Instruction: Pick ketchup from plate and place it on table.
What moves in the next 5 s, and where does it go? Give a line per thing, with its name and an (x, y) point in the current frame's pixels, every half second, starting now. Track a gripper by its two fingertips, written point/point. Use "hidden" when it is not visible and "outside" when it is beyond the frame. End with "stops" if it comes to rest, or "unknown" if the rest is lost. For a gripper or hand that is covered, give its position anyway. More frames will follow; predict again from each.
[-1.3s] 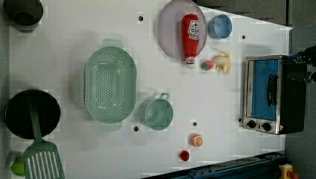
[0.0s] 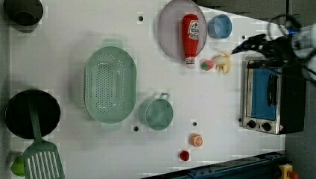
red ketchup bottle: (190, 39) (190, 39) (190, 38) (190, 37) (190, 36) (194, 34) (215, 29) (233, 33) (247, 58) (238, 81) (214, 97)
robot gripper: (232, 53)/(246, 67) (214, 44)/(230, 53) (197, 36)/(215, 41) (192, 36)/(207, 40) (186, 36)/(199, 39) (185, 35)/(197, 38) (204, 31)/(218, 34) (221, 36)/(237, 38) (234, 60)/(250, 62) (226, 83)/(241, 84) (208, 95)/(221, 99)

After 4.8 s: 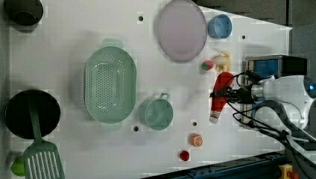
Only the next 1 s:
red ketchup bottle: (221, 94) (205, 100) (206, 100)
robot gripper: (210, 96)/(223, 97) (206, 93)/(219, 101) (232, 83)/(247, 93)

